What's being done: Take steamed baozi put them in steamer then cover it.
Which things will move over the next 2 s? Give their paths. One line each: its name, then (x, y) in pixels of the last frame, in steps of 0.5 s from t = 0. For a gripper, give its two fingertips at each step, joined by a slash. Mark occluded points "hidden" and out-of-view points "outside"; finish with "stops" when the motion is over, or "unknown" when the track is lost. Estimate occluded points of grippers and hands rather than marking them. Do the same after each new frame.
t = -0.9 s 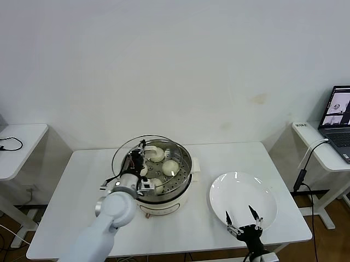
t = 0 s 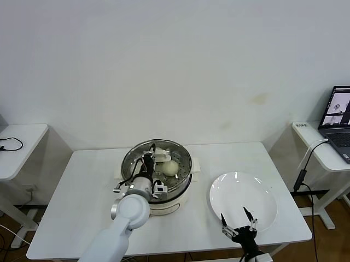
robot's left gripper: (154, 145)/(155, 147) (156, 146)/(156, 148) (152, 142)/(154, 154) (146, 150)/(154, 167) (100, 172)/(126, 183)

